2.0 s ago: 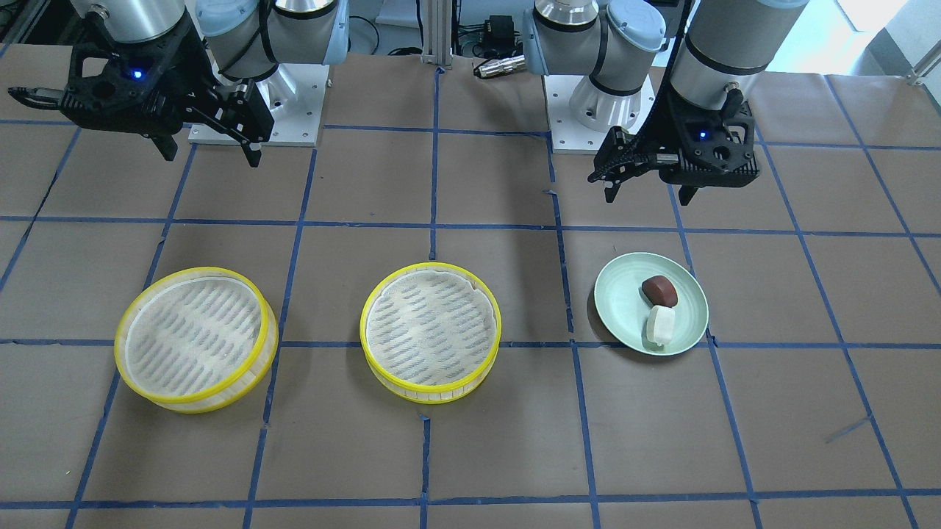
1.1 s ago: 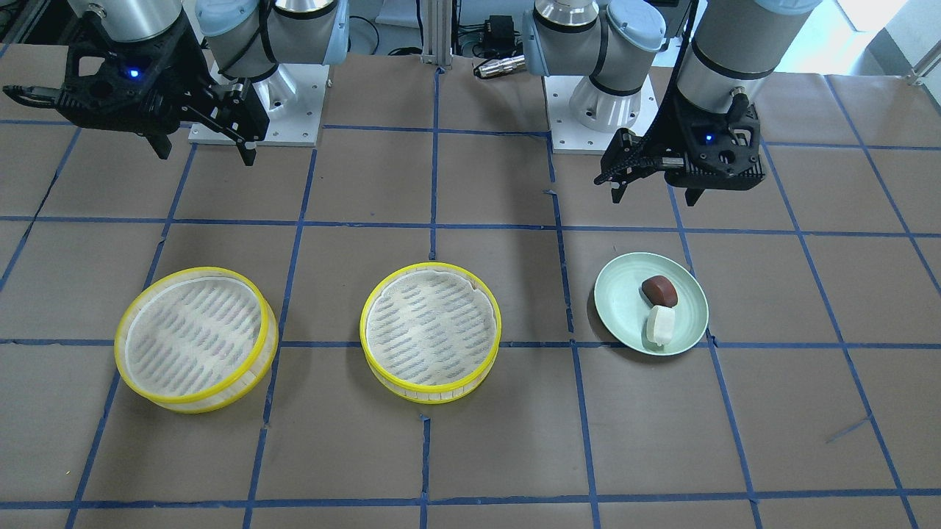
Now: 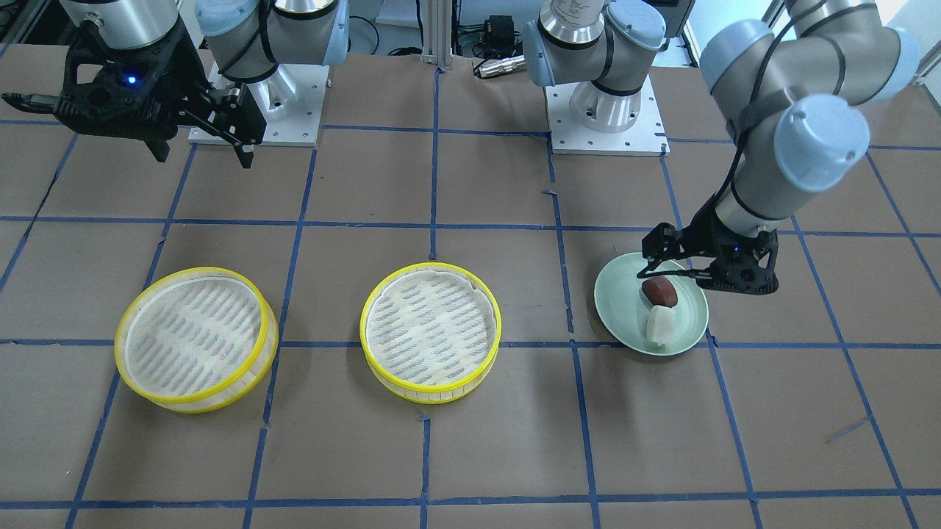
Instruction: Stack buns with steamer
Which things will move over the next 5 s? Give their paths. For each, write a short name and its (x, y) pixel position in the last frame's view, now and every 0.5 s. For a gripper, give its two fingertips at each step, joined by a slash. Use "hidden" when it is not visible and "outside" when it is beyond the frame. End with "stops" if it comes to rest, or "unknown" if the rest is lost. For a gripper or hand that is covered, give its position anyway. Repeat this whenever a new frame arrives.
yellow-rimmed steamer tray: (196, 338) (196, 338) (196, 338) (196, 338) (196, 337) (199, 334) (200, 332) (190, 327) (212, 321) (278, 313) (344, 305)
white bun: (660, 326) (660, 326) hidden hidden hidden hidden (442, 333) (451, 333) (454, 332) (448, 333) (443, 334)
robot's left gripper: (708, 285)/(653, 280) (696, 315)/(644, 310) (679, 324)/(646, 321) (665, 327)/(660, 327) (585, 314)/(580, 314) (471, 320)/(465, 319) (443, 324)/(439, 324) (456, 323)/(423, 321) (468, 319)/(412, 317) (487, 326)/(430, 322) (605, 335)/(548, 334)
robot's right gripper: (245, 162)/(168, 157) (203, 181)/(122, 178) (143, 280)/(66, 283) (156, 330)/(95, 335) (157, 333)/(106, 337) (152, 333)/(109, 337) (128, 335)/(123, 336) (108, 328)/(102, 329) (81, 309)/(75, 310) (144, 303)/(139, 303) (266, 288)/(261, 288)

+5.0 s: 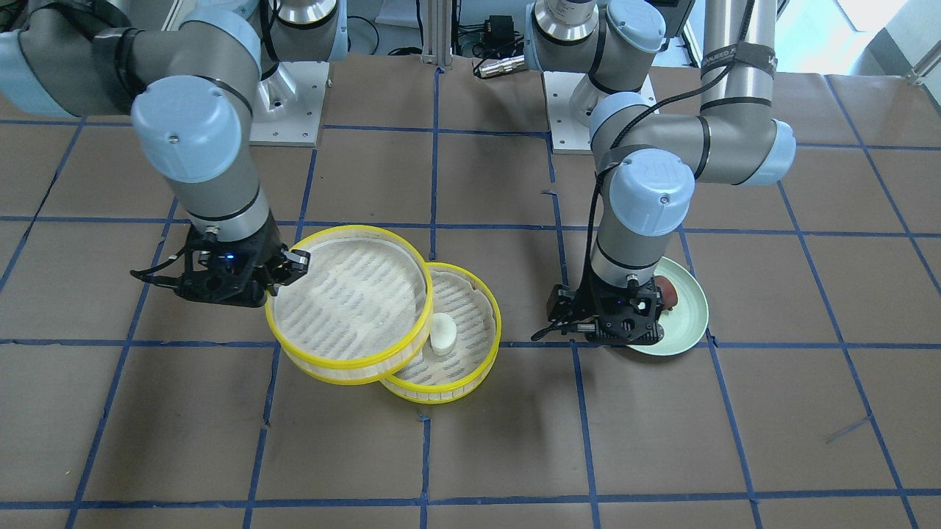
yellow-rimmed steamer tray: (350, 304) (376, 307) (401, 310) (427, 313) stops
brown bun: (660, 291) (661, 292) (662, 294) (663, 295) (666, 294) (670, 292) (635, 292) (542, 293) (474, 309) (456, 316) (467, 315)
robot's left gripper: (616, 333)/(559, 332) (684, 305)/(632, 305) (692, 293)/(643, 296) (684, 290)/(644, 294) (669, 293)/(661, 294) (685, 294)/(680, 294) (632, 281)/(627, 281) (518, 287)/(513, 287) (445, 315)/(440, 316) (464, 307)/(415, 317) (467, 304)/(413, 315)
robot's right gripper: (274, 288)/(269, 287) (334, 289)/(329, 288) (356, 294)/(351, 294) (359, 296)/(354, 295) (368, 298)/(345, 294) (371, 286)/(329, 279) (328, 197)/(259, 189) (289, 166)/(212, 159) (285, 160)/(208, 153) (283, 161)/(206, 153) (264, 163)/(187, 154)

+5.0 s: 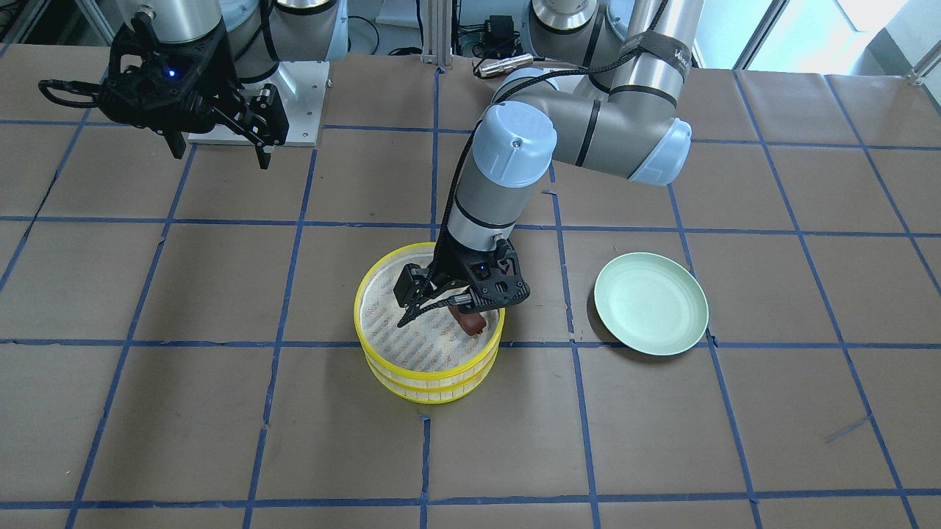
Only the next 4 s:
robot's left gripper: (467, 304)/(413, 315) (494, 304)/(436, 308) (605, 285)/(541, 283) (703, 229)/(632, 228) (701, 214)/(631, 213) (676, 216)/(608, 211) stops
robot's right gripper: (264, 163)/(186, 153) (263, 159)/(185, 150) (262, 158)/(185, 148) (264, 158)/(187, 149) (271, 152)/(194, 144) stops

